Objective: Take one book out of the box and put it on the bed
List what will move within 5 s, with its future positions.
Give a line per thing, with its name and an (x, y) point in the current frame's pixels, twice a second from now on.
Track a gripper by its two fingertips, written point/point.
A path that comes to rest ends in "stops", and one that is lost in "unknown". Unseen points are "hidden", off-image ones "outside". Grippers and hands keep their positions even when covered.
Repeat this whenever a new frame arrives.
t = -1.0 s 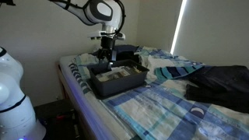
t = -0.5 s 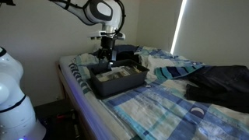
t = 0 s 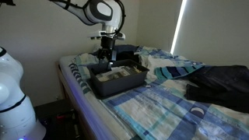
gripper: (109, 69)/(101, 67) (109, 69)/(101, 67) (112, 68)/(104, 66) (114, 72)/(107, 70) (118, 75)/(112, 74) (119, 76)/(113, 76) (121, 75)/(115, 76) (122, 73)/(116, 74) (125, 72)/(119, 74) (124, 74)/(120, 75) (123, 75)/(121, 76)

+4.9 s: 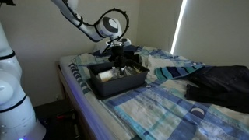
Zelda game case: (114, 74) (114, 74) (115, 74) (116, 72) (124, 66) (134, 62) (146, 73) (156, 96) (154, 103) (152, 105) (151, 106)
gripper: (123, 75)/(121, 76) (123, 75)/(121, 75) (122, 75)/(122, 75) (124, 72)/(123, 72) (130, 62)/(129, 63) (143, 56)/(142, 57) (155, 64)/(153, 65) (155, 81)/(153, 83) (152, 89)/(149, 91) (156, 81)/(149, 84) (154, 69)/(147, 72)

